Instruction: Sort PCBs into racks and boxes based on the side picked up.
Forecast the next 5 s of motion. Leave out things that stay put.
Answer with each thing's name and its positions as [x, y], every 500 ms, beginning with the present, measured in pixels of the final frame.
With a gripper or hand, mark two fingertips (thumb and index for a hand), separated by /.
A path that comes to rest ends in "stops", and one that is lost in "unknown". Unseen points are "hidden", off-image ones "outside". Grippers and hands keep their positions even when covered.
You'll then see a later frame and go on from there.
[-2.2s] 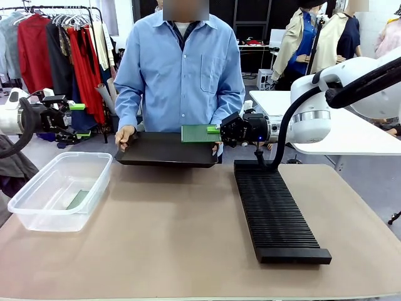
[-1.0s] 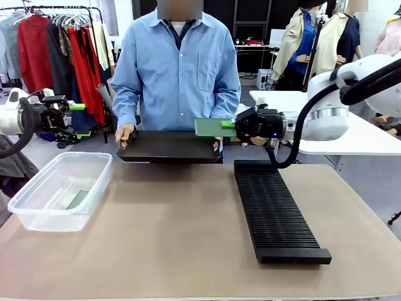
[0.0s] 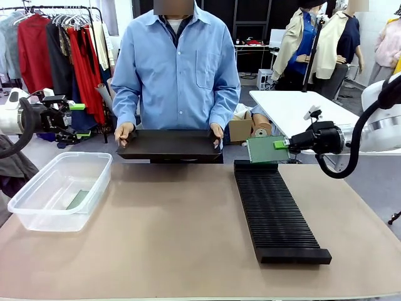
green circuit board: [268, 149] [272, 158] [274, 162] [273, 165] [271, 168] [270, 173] [270, 174] stops
black tray: [169, 145] [173, 145] [175, 146] stops
hand on the left: [123, 137]/[122, 147] [126, 139]/[126, 148] [129, 139]/[129, 148] [133, 138]/[132, 148] [133, 139]/[132, 149] [131, 141]/[131, 151] [130, 140]/[130, 150] [129, 140]/[128, 149] [129, 139]/[128, 148] [130, 137]/[130, 147] [132, 136]/[131, 146]
hand on the right: [220, 137]/[216, 147] [224, 137]/[219, 148] [226, 139]/[221, 149] [229, 140]/[225, 151] [230, 141]/[225, 153] [228, 142]/[224, 153] [227, 141]/[223, 153] [227, 141]/[223, 152] stops
robot's right gripper: [274, 146]/[274, 146] [278, 155]/[278, 155] [281, 159]/[281, 159] [279, 163]/[279, 163] [278, 168]/[278, 168] [276, 172]/[276, 172] [275, 175]/[275, 175] stops

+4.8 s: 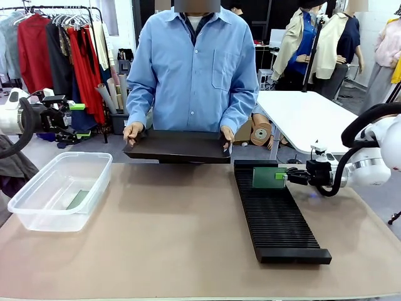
robot's right gripper: [275, 176]/[275, 176] [274, 177]/[274, 177] [272, 177]/[272, 177] [272, 177]/[272, 178] [273, 174]/[276, 178] [275, 171]/[281, 178] [275, 171]/[281, 178] [275, 171]/[281, 178] [275, 171]/[281, 178] [275, 169]/[281, 177] [275, 150]/[283, 158]

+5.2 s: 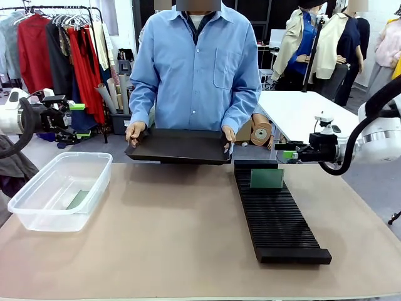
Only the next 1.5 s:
robot's right gripper: [275, 148]/[283, 154] [280, 154]/[287, 143] [284, 144]/[289, 122] [283, 143]/[290, 121]

